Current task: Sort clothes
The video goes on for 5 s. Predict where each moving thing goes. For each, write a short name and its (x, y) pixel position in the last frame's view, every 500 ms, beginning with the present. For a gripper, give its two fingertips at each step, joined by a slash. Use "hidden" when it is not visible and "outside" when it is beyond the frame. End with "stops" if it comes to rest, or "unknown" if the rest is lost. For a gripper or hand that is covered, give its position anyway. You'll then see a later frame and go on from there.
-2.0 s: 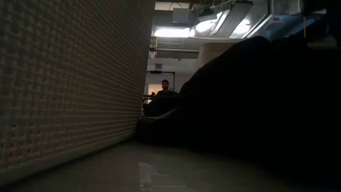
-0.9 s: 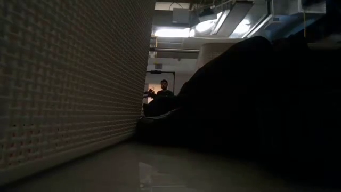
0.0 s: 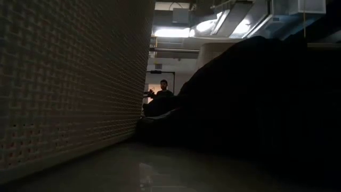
grey sock: hidden hidden hidden hidden hidden hidden hidden hidden hidden (169, 93) (179, 64)
black robot gripper: outside outside outside outside outside outside outside (175, 98)/(191, 101) (177, 103)/(184, 104) (177, 92)/(181, 94) (185, 41)/(188, 44)

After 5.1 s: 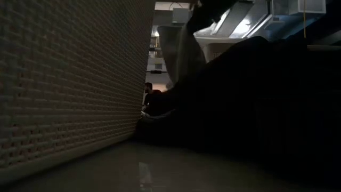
grey sock: (181, 57) (190, 37) (205, 30) (233, 30) (250, 31) hidden hidden hidden hidden hidden hidden
black robot gripper: (186, 29)/(190, 32) (192, 13)/(196, 15) outside outside (247, 28)/(251, 29) (241, 60)/(246, 60) (232, 79)/(239, 80) (228, 82)/(243, 83) (234, 54)/(247, 55) (237, 12)/(241, 12) (278, 21)/(285, 23)

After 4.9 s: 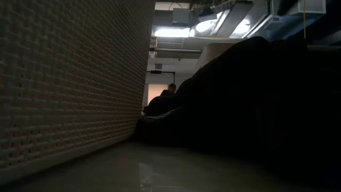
dark red cloth: hidden hidden hidden hidden hidden (210, 45) (194, 28) (178, 19) hidden hidden hidden
black garment: hidden hidden hidden hidden hidden (232, 51) (216, 47) (198, 58) (191, 75) stops
black robot gripper: (278, 14)/(282, 15) (279, 49)/(293, 55) (282, 85)/(298, 89) (276, 94)/(283, 97) (252, 55)/(258, 58) (238, 31)/(243, 34) outside outside outside outside outside

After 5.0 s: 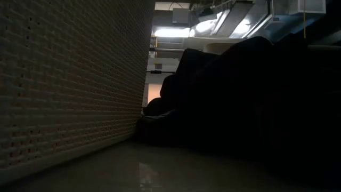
black garment: (191, 75) (191, 75) (191, 75) (191, 75) (189, 78) (188, 79) (188, 80) stops
red garment: hidden hidden hidden hidden hidden hidden hidden hidden (262, 32) (236, 27) (245, 41)
white sock: hidden hidden hidden hidden hidden hidden hidden hidden (209, 36) (179, 17) (202, 47)
black robot gripper: outside outside outside (274, 67)/(293, 72) (278, 92)/(295, 95) (285, 110)/(295, 112) (285, 107)/(291, 108) (266, 69)/(272, 70) outside outside (240, 30)/(246, 33)

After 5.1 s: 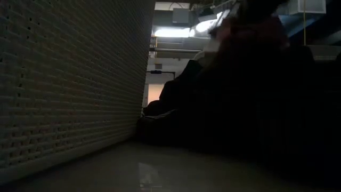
red garment: (249, 45) (241, 58) (241, 49) (242, 41) (242, 33) (221, 21) hidden hidden hidden hidden hidden
white sock: (210, 55) (208, 57) (206, 57) (204, 57) (202, 57) (207, 58) stops
black robot gripper: (240, 30)/(246, 33) (236, 47)/(245, 49) outside outside outside outside outside outside outside outside outside

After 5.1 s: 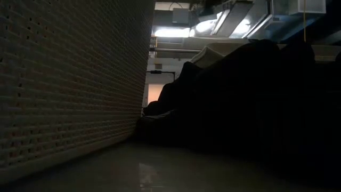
white sock: (208, 59) (208, 59) (208, 59) (208, 58) (209, 52) (217, 39) (228, 31) hidden hidden hidden hidden
black robot gripper: outside (236, 43)/(251, 37) (216, 53)/(223, 59) (215, 58)/(220, 61) (210, 51)/(214, 54) outside outside outside outside (228, 48)/(234, 50) (201, 14)/(208, 16)

